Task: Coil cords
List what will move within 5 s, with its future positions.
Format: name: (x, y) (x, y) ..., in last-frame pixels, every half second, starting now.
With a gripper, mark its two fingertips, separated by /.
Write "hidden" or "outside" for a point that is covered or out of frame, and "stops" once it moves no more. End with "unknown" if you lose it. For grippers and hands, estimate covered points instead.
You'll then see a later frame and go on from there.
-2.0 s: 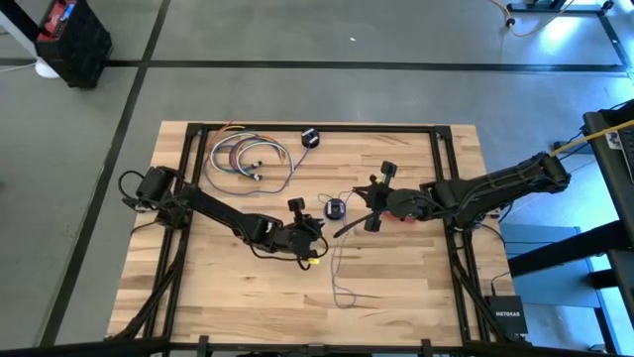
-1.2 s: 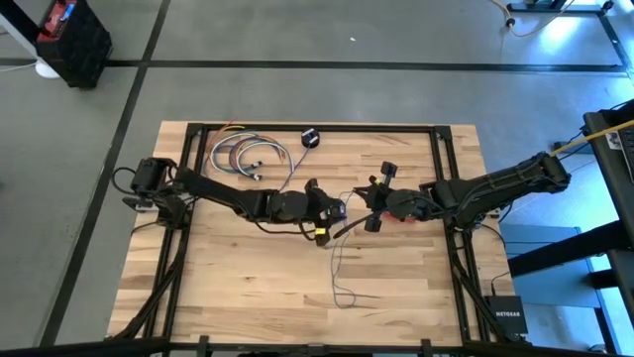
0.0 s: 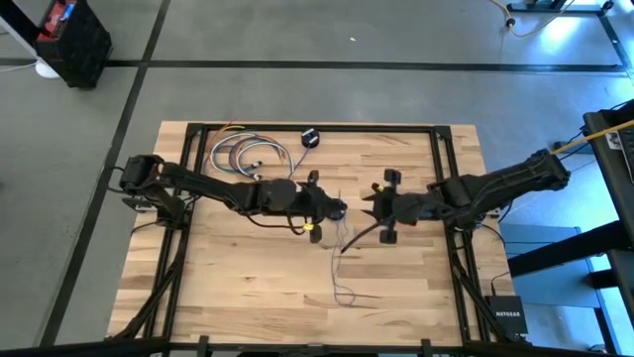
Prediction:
thin gray adapter cord: (341, 256) (335, 245) (331, 236) (332, 230) (340, 221) (349, 212) (348, 197) (351, 185) (355, 183) (361, 176) (378, 158)
robot's left gripper: (347, 207)/(347, 207) (347, 194)/(347, 194) (348, 197)/(348, 197) (348, 198)/(348, 198) (346, 201)/(346, 202) (345, 202)/(345, 203) (345, 187)/(345, 188) (328, 193)/(330, 203) (332, 197)/(335, 205) (327, 199)/(330, 206) (325, 202)/(328, 209)
robot's right gripper: (362, 211)/(363, 201) (364, 230)/(366, 216) (350, 231)/(350, 218) (347, 217)/(347, 216) (358, 200)/(358, 200) (363, 172)/(363, 172) (364, 150)/(364, 150) (371, 129)/(371, 129) (374, 131)/(374, 131) (378, 130)/(378, 129) (416, 91)/(416, 91)

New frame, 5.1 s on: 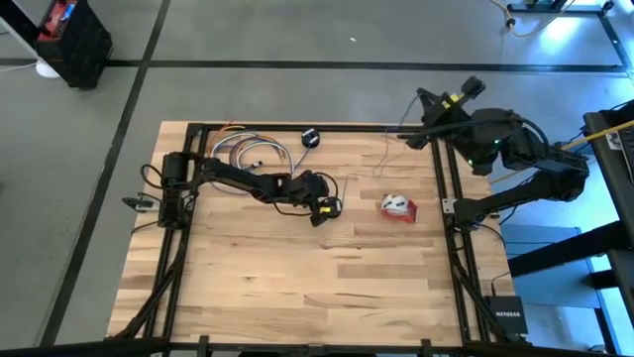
blue and black power adapter: (332, 207) (331, 208) (321, 215) (314, 221) (314, 224) stops
thin gray adapter cord: (381, 155) (378, 164) (374, 171) (369, 172) stops
robot's left gripper: (325, 202)/(328, 209) (325, 202)/(327, 210) (318, 208)/(320, 216) (316, 218)/(317, 226) (317, 223)/(318, 232) (317, 225)/(318, 234) (310, 222)/(311, 232) (308, 219)/(309, 228) stops
robot's right gripper: (417, 90)/(417, 90) (409, 102)/(409, 101) (406, 109)/(415, 98) (408, 134)/(417, 121) (388, 159)/(395, 146) (362, 193)/(367, 179) (342, 233)/(338, 221) (323, 230)/(318, 221) (322, 229)/(319, 223) (319, 228)/(318, 227) (321, 219)/(321, 219)

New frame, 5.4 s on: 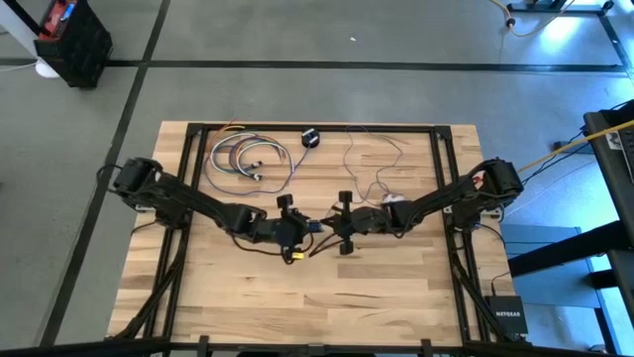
blue and black power adapter: (312, 226) (313, 224) (314, 223) (316, 220) (318, 218) (323, 213) (327, 209) (329, 207) (330, 205) (328, 210) (326, 219)
robot's left gripper: (311, 220)/(312, 229) (316, 219)/(317, 227) (315, 220)/(315, 221) (315, 222)/(315, 222) (318, 214)/(318, 214) (325, 204)/(325, 204) (327, 203)/(327, 203) (326, 202)/(326, 202) (330, 199)/(330, 199) (327, 206)/(327, 206) (326, 211)/(326, 211)
robot's right gripper: (321, 221)/(321, 221) (321, 221)/(321, 221) (322, 221)/(322, 221) (321, 228)/(321, 224) (348, 218)/(350, 206) (335, 213)/(339, 206) (333, 208)/(334, 206) (338, 204)/(338, 204) (336, 209)/(336, 209) (335, 229)/(337, 221) (352, 229)/(352, 218)

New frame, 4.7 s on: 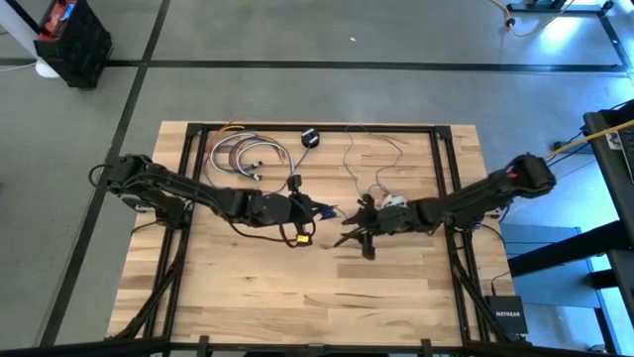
blue and black power adapter: (327, 212) (325, 223) (325, 224) (324, 225) (327, 216) (334, 196) (339, 187) (339, 190) (343, 190) (343, 190) (339, 187)
robot's left gripper: (327, 207)/(327, 207) (326, 217)/(326, 217) (326, 217)/(326, 217) (326, 220)/(326, 220) (326, 215)/(327, 219) (317, 209)/(319, 220) (335, 186)/(340, 195) (344, 188)/(346, 193) (329, 182)/(329, 182) (316, 180)/(316, 181) (323, 192)/(324, 192)
robot's right gripper: (341, 234)/(341, 224) (346, 217)/(347, 206) (329, 222)/(330, 210) (327, 221)/(327, 213) (327, 214)/(327, 213) (343, 187)/(343, 187) (345, 183)/(345, 183) (345, 184)/(345, 184) (350, 188)/(350, 187) (351, 190)/(351, 189) (343, 182)/(343, 181)

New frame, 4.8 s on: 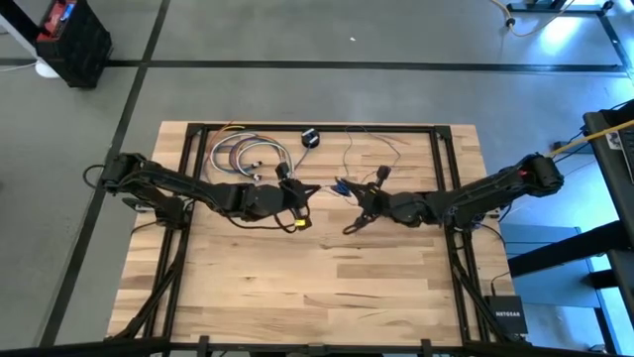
robot's left gripper: (320, 186)/(320, 186) (333, 196)/(333, 197) (342, 197)/(342, 198) (339, 198)/(340, 200) (336, 194)/(338, 202) (338, 199)/(339, 207) (343, 199)/(344, 206) (340, 195)/(341, 195) (327, 183)/(327, 183) (314, 177)/(314, 177) (316, 182)/(316, 182)

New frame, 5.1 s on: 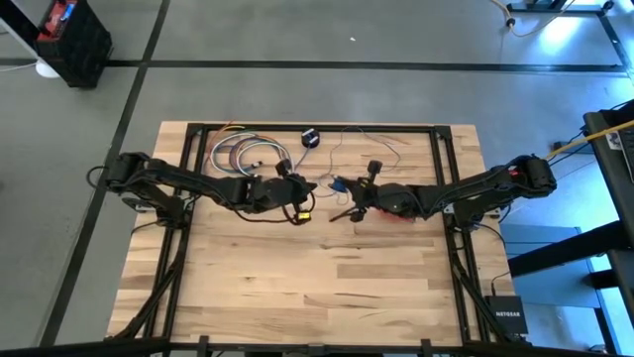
blue and black power adapter: (338, 184) (334, 183) (332, 182) (333, 184) (330, 187) (331, 187) (331, 187) (331, 187) (328, 187) (327, 198) (331, 199)
robot's left gripper: (316, 185)/(317, 185) (324, 196)/(325, 206) (337, 190)/(339, 199) (335, 188)/(335, 189) (337, 192)/(337, 193) (332, 195)/(333, 204) (341, 192)/(343, 200) (342, 195)/(343, 199) (343, 197)/(343, 198) (340, 188)/(340, 188) (330, 185)/(331, 185)
robot's right gripper: (341, 181)/(341, 181) (337, 179)/(337, 178) (339, 177)/(339, 177) (337, 182)/(337, 182) (335, 185)/(335, 184) (335, 185)/(335, 184) (335, 184)/(335, 184) (335, 184)/(335, 184) (334, 184)/(334, 184) (332, 195)/(332, 195) (337, 194)/(338, 194)

